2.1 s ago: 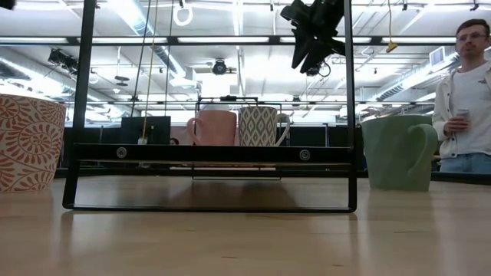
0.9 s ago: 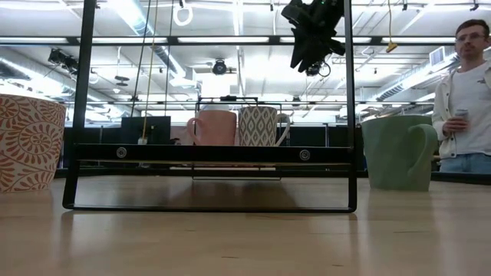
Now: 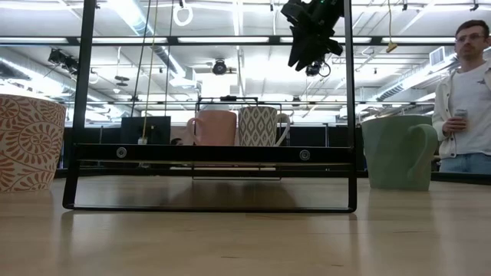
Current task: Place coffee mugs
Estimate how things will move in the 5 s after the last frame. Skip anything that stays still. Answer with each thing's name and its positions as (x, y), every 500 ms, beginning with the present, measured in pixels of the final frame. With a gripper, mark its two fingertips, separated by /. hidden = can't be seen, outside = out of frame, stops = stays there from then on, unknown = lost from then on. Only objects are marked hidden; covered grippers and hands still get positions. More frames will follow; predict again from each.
light blue mug: hidden hidden hidden hidden (22, 1) (117, 6) (160, 68) (183, 107) (188, 117) (191, 122) (191, 122)
robot's left gripper: outside outside outside outside outside outside (180, 64)/(177, 64) (204, 92)/(202, 93) (211, 106)/(209, 106) stops
robot's right gripper: (290, 66)/(297, 70) (290, 66)/(297, 70) (290, 66)/(297, 70) (290, 66)/(297, 70) (290, 66)/(297, 70) (290, 65)/(296, 70) (312, 58)/(317, 62) (336, 64)/(340, 68) stops

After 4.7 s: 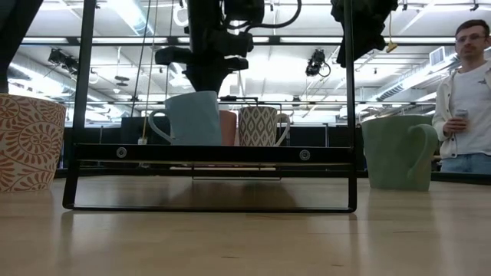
robot's left gripper: (212, 109)/(209, 109) (212, 109)/(209, 109) (217, 109)/(210, 110) (221, 108)/(209, 110) (223, 108)/(209, 110) (229, 103)/(215, 108) (229, 80)/(215, 84) (196, 49)/(186, 49) (133, 28)/(117, 14) (108, 18)/(74, 2) (84, 80)/(47, 73)

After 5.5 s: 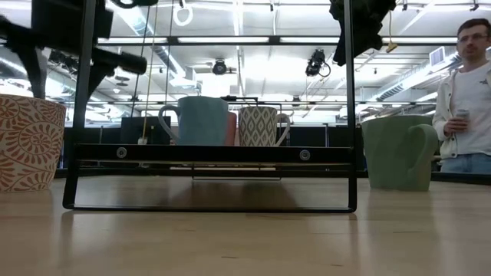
red leaf-patterned mug: (23, 143) (22, 143) (15, 142) (23, 118) (70, 73) (140, 34) (206, 36) (242, 62) (264, 67) (263, 90) (260, 111)
robot's left gripper: (76, 119)/(39, 113) (62, 131)/(39, 127) (53, 130)/(48, 129) (62, 116)/(57, 115) (105, 55)/(101, 54) (161, 26)/(159, 25) (214, 36)/(213, 35) (236, 66)/(236, 65) (252, 69)/(253, 68) (254, 91)/(254, 89) (248, 105)/(249, 104)

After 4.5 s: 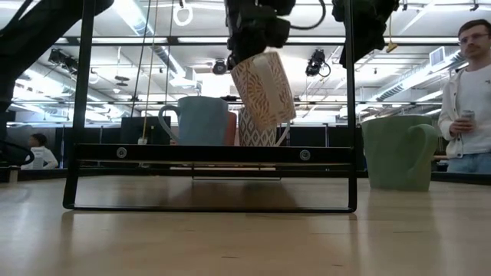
red leaf-patterned mug: (263, 90) (260, 111) (258, 112) (257, 115) (255, 120) stops
robot's left gripper: (254, 91)/(254, 89) (248, 105)/(249, 104) (246, 105)/(248, 104) (246, 111)/(247, 110) (245, 115)/(246, 115) (245, 116)/(247, 114) (243, 117)/(247, 115) (239, 117)/(244, 115) (244, 107)/(249, 104) (238, 83)/(241, 79) (220, 6)/outside

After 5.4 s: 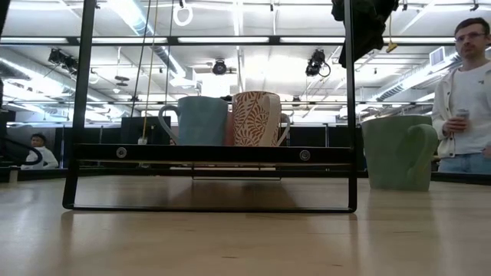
yellow dotted mug: hidden hidden hidden hidden hidden hidden hidden (23, 139) (69, 141) (103, 130) (147, 111)
robot's left gripper: outside (84, 20)/(73, 6) outside outside outside outside outside (19, 117)/(20, 117) (65, 125)/(68, 125) (94, 100)/(96, 100) (156, 44)/(159, 43)
robot's right gripper: (340, 64)/(343, 68) (340, 63)/(343, 67) (339, 63)/(343, 67) (330, 58)/(334, 63) (329, 57)/(333, 62) (328, 57)/(332, 62) (328, 57)/(332, 61) (328, 57)/(332, 61) (327, 56)/(331, 60) (322, 53)/(325, 57) (322, 53)/(325, 57)

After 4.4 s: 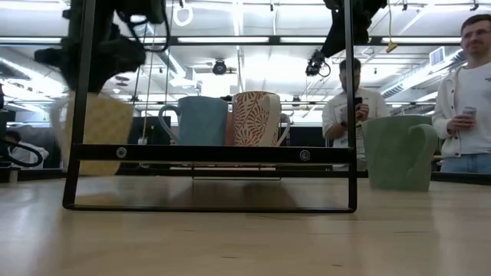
yellow dotted mug: (94, 133) (138, 115) (183, 96) (216, 88) (231, 95) (236, 100) (238, 105) stops
robot's left gripper: (85, 110)/(88, 110) (138, 53)/(141, 51) (182, 60)/(185, 58) (184, 88)/(189, 86) (193, 91)/(198, 89) (207, 97)/(212, 95) (208, 97)/(220, 91) (204, 92)/(220, 83) (173, 60)/(179, 52) (115, 81)/(109, 73) (108, 101)/(101, 94)
robot's right gripper: (323, 53)/(326, 57) (322, 53)/(325, 57) (321, 52)/(324, 56) (320, 48)/(322, 52) (319, 40)/(320, 45) (316, 37)/(317, 42) (313, 40)/(313, 45) (313, 40)/(313, 45) (308, 31)/(310, 40) (274, 14)/(278, 28) (256, 36)/(264, 51)

